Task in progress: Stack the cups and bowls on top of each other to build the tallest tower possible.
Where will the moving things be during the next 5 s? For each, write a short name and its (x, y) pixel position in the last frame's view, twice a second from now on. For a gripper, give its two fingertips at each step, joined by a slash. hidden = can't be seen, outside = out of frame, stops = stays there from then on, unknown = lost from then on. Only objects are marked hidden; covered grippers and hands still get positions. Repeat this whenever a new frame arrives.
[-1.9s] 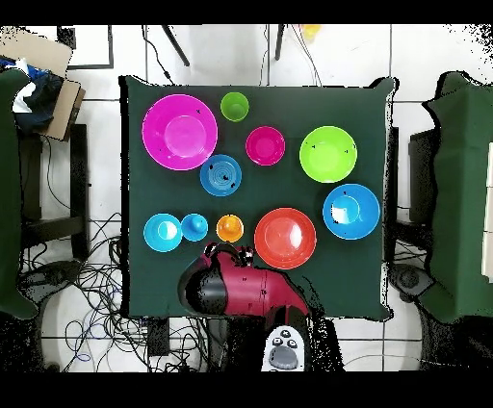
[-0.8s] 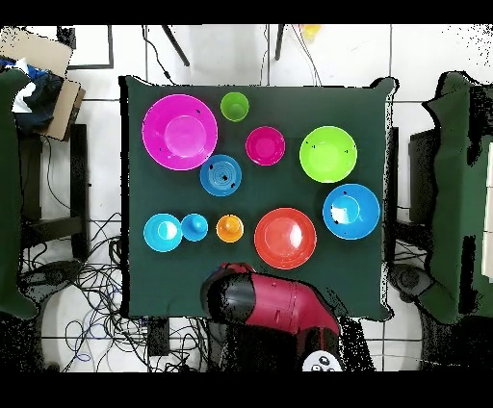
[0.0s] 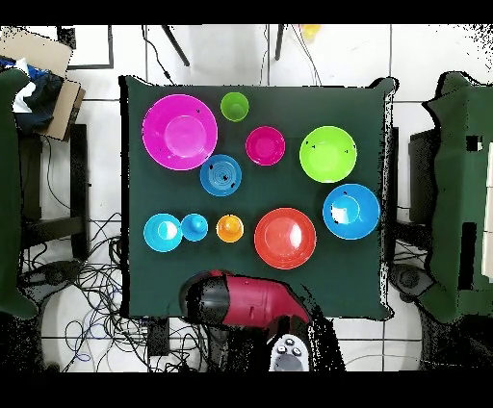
gripper: (226, 280)/(241, 282) (222, 278)/(236, 280) (226, 276)/(240, 279) (229, 272)/(243, 275) (232, 267)/(246, 270) (232, 264)/(246, 268) (230, 268)/(244, 272) (235, 283)/(249, 288) (236, 288)/(250, 293) (238, 274)/(251, 279) (237, 251)/(251, 256)

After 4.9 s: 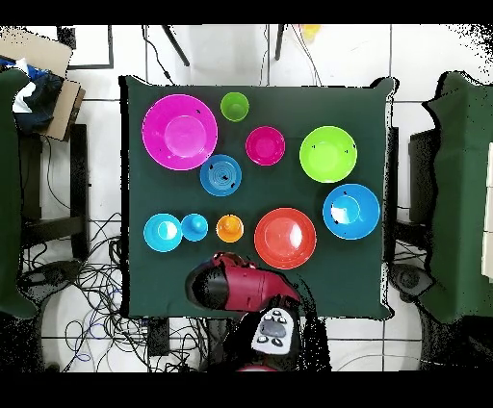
gripper: (238, 255)/(252, 259) (234, 243)/(248, 247) (232, 243)/(246, 247) (231, 241)/(244, 245) (228, 248)/(242, 253) (228, 256)/(243, 261) (229, 265)/(243, 271) (231, 271)/(245, 276) (234, 279)/(248, 285) (234, 286)/(248, 292) (233, 278)/(247, 284)

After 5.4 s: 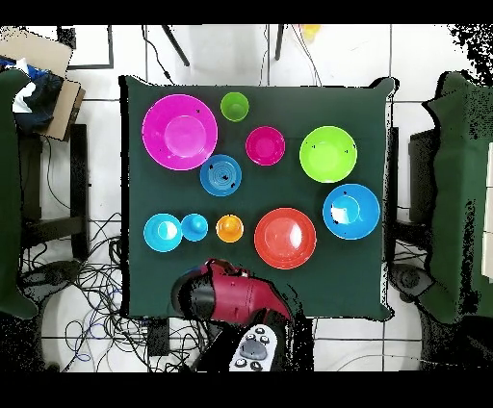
gripper: (232, 263)/(246, 268) (232, 247)/(247, 251) (237, 236)/(251, 240) (238, 230)/(252, 234) (239, 217)/(254, 222) (241, 199)/(255, 203) (241, 197)/(255, 201) (235, 200)/(249, 204) (235, 211)/(249, 215) (239, 221)/(253, 226) (237, 225)/(252, 230)

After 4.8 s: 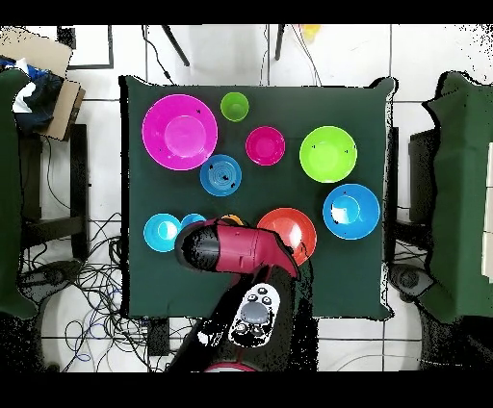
small orange cup: (230, 229) (230, 229) (230, 229) (231, 228) (232, 228) (236, 229) (236, 230) (236, 230) (238, 228) (241, 230) (243, 229)
gripper: (238, 225)/(253, 229) (237, 225)/(251, 230) (237, 223)/(252, 228) (241, 220)/(255, 224) (242, 227)/(255, 230) (239, 232)/(252, 235) (237, 232)/(250, 235) (238, 232)/(251, 235) (240, 232)/(254, 235) (254, 228)/(268, 232) (256, 225)/(270, 229)

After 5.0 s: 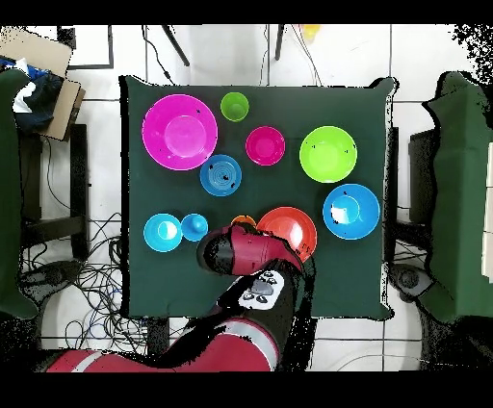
small orange cup: (243, 229) (243, 229) (247, 226) (248, 224) (248, 223) (246, 225) (238, 243) (240, 251) (248, 259) (259, 263) (266, 261)
gripper: (256, 225)/(270, 229) (256, 225)/(269, 229) (262, 227)/(262, 227) (262, 224)/(262, 224) (262, 224)/(262, 224) (258, 226)/(258, 226) (252, 247)/(252, 247) (255, 256)/(255, 256) (262, 263)/(262, 263) (274, 267)/(274, 267) (282, 263)/(282, 263)

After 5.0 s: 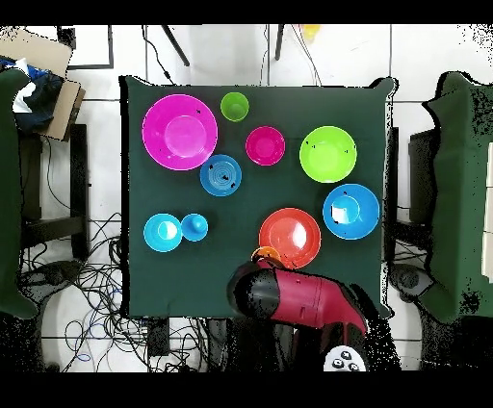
small orange cup: (266, 261) (272, 264) (277, 267) (287, 273) (287, 276) (279, 270) (260, 275) (257, 259) (264, 248) (265, 242) (262, 240)
red bowl: (290, 238) (290, 238) (292, 242) (277, 250) (273, 253) (270, 239) stops
gripper: (282, 264)/(282, 264) (287, 266)/(287, 266) (290, 269)/(290, 269) (300, 275)/(300, 275) (301, 276)/(301, 276) (294, 272)/(294, 272) (277, 278)/(277, 278) (272, 262)/(272, 262) (282, 246)/(282, 246) (281, 243)/(281, 243) (276, 239)/(276, 239)

